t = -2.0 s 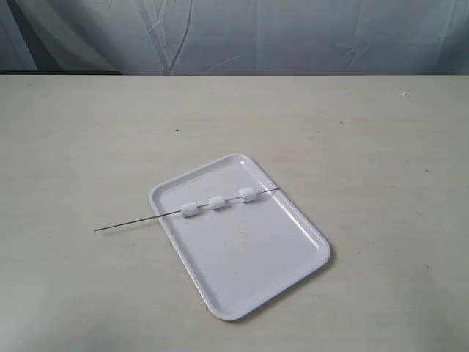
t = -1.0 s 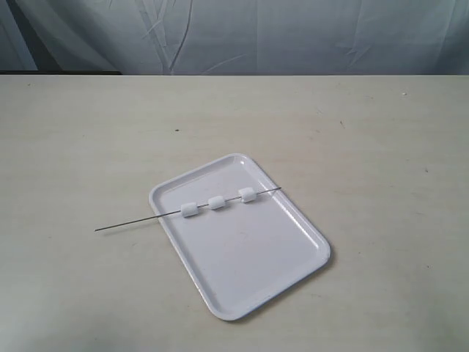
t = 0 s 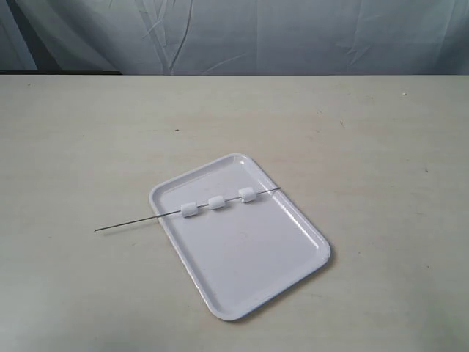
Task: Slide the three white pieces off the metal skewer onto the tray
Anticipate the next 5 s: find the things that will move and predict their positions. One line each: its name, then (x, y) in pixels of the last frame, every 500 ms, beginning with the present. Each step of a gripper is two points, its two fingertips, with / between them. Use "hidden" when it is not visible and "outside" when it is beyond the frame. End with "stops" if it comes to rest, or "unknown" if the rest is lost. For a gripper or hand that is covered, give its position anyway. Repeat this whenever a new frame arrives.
robot's left gripper: outside outside outside (38, 171)/(38, 171) outside (77, 217)/(77, 217) outside (21, 282)/(22, 282) (90, 201)/(103, 209) (124, 219)/(131, 239) (122, 186)/(135, 213)

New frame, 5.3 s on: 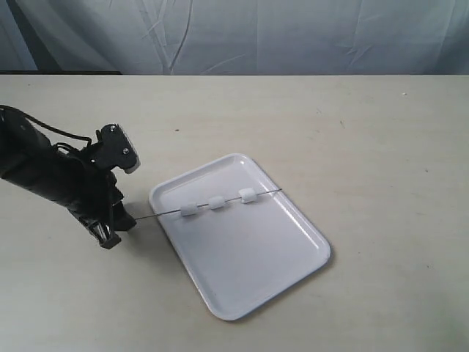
metal skewer: (189, 208) (189, 204) (184, 208) (167, 229) (160, 242) (170, 244) (183, 243) (190, 245) (188, 252) (186, 257) (180, 261)
white cylindrical piece: (248, 195) (245, 189) (243, 184) (234, 204) (227, 203) (235, 192) (246, 181) (247, 176) (234, 182) (225, 187) (216, 193)
white cylindrical piece: (216, 202) (216, 197) (215, 196) (204, 215) (198, 219) (207, 214) (219, 207) (223, 206) (214, 212) (207, 219) (199, 224)
white cylindrical piece: (188, 209) (188, 205) (189, 207) (176, 226) (170, 236) (181, 235) (194, 232) (200, 234) (194, 243) (190, 251) (183, 255)
robot's left gripper: (124, 203)/(135, 229) (137, 218)/(141, 227) (145, 238)/(145, 239) (121, 251)/(122, 252) (116, 277)/(117, 278) (129, 280)/(130, 281) (137, 310)/(138, 310) (164, 288)/(165, 289) (166, 304)/(167, 304) (160, 329)/(161, 329) (151, 327)/(152, 327)
robot's right gripper: outside outside outside outside outside outside (405, 53)/(405, 53) (300, 172)/(315, 188) (246, 165)/(253, 179) (234, 171)/(246, 189) (232, 170)/(245, 193)

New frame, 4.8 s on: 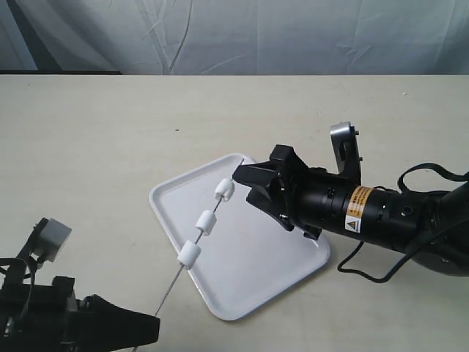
metal skewer: (185, 260) (171, 264) (179, 261) (181, 261) (180, 260) (181, 261) (183, 273) (186, 292) (180, 301) (171, 303) (168, 295)
white cylindrical piece: (224, 190) (204, 197) (212, 195) (215, 195) (214, 195) (215, 195) (223, 198) (234, 202) (230, 206) (217, 208) (208, 209)
white cylindrical piece: (206, 222) (188, 227) (197, 224) (199, 223) (199, 223) (200, 223) (202, 235) (205, 254) (199, 262) (191, 260) (188, 252)
white cylindrical piece: (189, 254) (174, 256) (182, 254) (184, 254) (183, 254) (184, 254) (186, 267) (187, 288) (183, 296) (176, 293) (174, 284)
robot's left gripper: (160, 330)/(160, 330) (150, 326)/(151, 326) (156, 327)/(156, 327) (158, 328)/(159, 328) (157, 328)/(158, 328) (158, 328)/(159, 328) (158, 326)/(159, 326) outside outside outside outside
robot's right gripper: (235, 172)/(248, 195) (200, 177)/(215, 200) (207, 179)/(222, 202) (205, 182)/(215, 197) (204, 185)/(214, 199) (204, 184)/(214, 199) (207, 185)/(212, 192) (207, 175)/(218, 184) (227, 178)/(242, 190) (207, 186)/(221, 198) (205, 196)/(220, 207)

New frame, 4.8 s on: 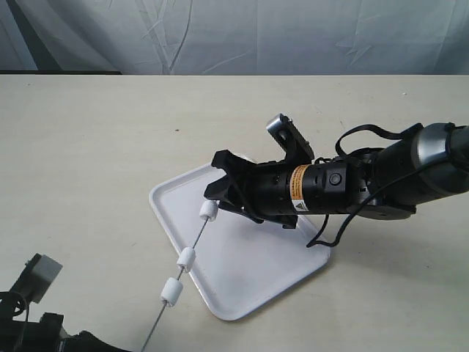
metal skewer: (166, 304) (174, 279) (176, 279) (174, 295) (168, 296) (164, 280) (164, 254) (167, 247) (172, 261) (176, 286) (173, 302)
white cylindrical piece: (209, 210) (208, 207) (212, 206) (227, 191) (217, 210) (202, 229) (195, 228) stops
white cylindrical piece: (186, 259) (193, 239) (196, 239) (193, 253) (187, 255) (182, 240) (181, 213) (186, 204) (200, 204) (218, 203) (232, 198)
white cylindrical piece: (171, 291) (178, 271) (181, 270) (179, 286) (173, 287) (169, 269) (170, 239) (176, 228) (180, 244) (181, 275) (179, 290)
robot's left gripper: outside (154, 346)/(154, 345) (156, 346)/(156, 346) outside outside (151, 328)/(152, 328) (154, 294)/(155, 293) (160, 295)/(160, 295) (162, 296)/(163, 295) outside outside
robot's right gripper: (206, 192)/(220, 204) (197, 195)/(211, 207) (201, 196)/(209, 203) (230, 178)/(240, 181) (212, 179)/(235, 188) (192, 191)/(216, 202) (172, 194)/(196, 208) (168, 195)/(192, 209) (180, 203)/(192, 209) (206, 199)/(219, 203) (233, 184)/(252, 191)

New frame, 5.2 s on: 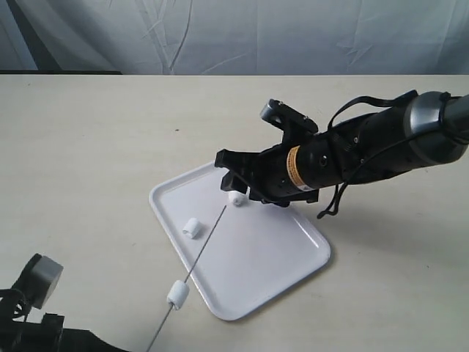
metal skewer: (171, 307) (164, 270) (163, 237) (170, 238) (176, 241) (181, 249) (185, 259) (187, 273) (186, 286) (190, 306) (171, 303)
white cylindrical piece: (178, 294) (170, 256) (171, 216) (179, 218) (185, 219) hidden (205, 223) (212, 225) (218, 224) (245, 213) (221, 201)
robot's left gripper: outside (154, 305)/(155, 304) (156, 282)/(157, 282) (163, 284)/(164, 284) (165, 285)/(165, 284) (166, 295)/(167, 295) (162, 325)/(162, 325) outside outside outside outside
robot's right gripper: (221, 184)/(249, 194) (192, 189)/(208, 196) (177, 210)/(200, 223) (166, 213)/(188, 227) (167, 219)/(181, 228) (172, 218)/(186, 226) (180, 216)/(193, 223) (190, 213)/(204, 220) (195, 212)/(209, 218) (222, 196)/(235, 201) (210, 166)/(229, 171)

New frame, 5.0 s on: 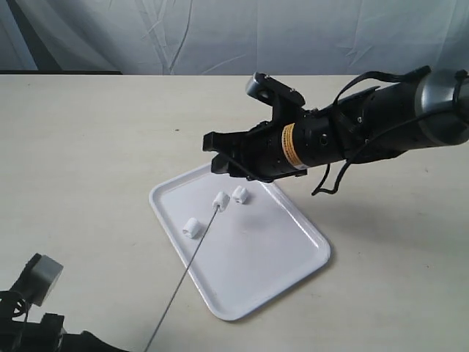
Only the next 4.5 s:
metal skewer: (171, 303) (163, 299) (179, 285) (169, 307) (156, 277) (163, 252) (172, 244) (175, 231) (183, 228) (185, 227)
white cylindrical piece: (221, 201) (213, 201) hidden hidden (231, 164) stops
robot's left gripper: outside outside outside outside outside (154, 299)/(155, 299) (162, 287)/(163, 287) (167, 272)/(168, 272) (171, 264)/(186, 261) (170, 236)/(170, 236)
robot's right gripper: (210, 166)/(229, 171) (209, 191)/(235, 199) (214, 201)/(223, 204) (224, 196)/(232, 199) (235, 184)/(243, 183) (248, 188)/(257, 187) (245, 184)/(254, 183) (243, 186)/(252, 185) (241, 190)/(249, 188) (226, 206)/(235, 204)

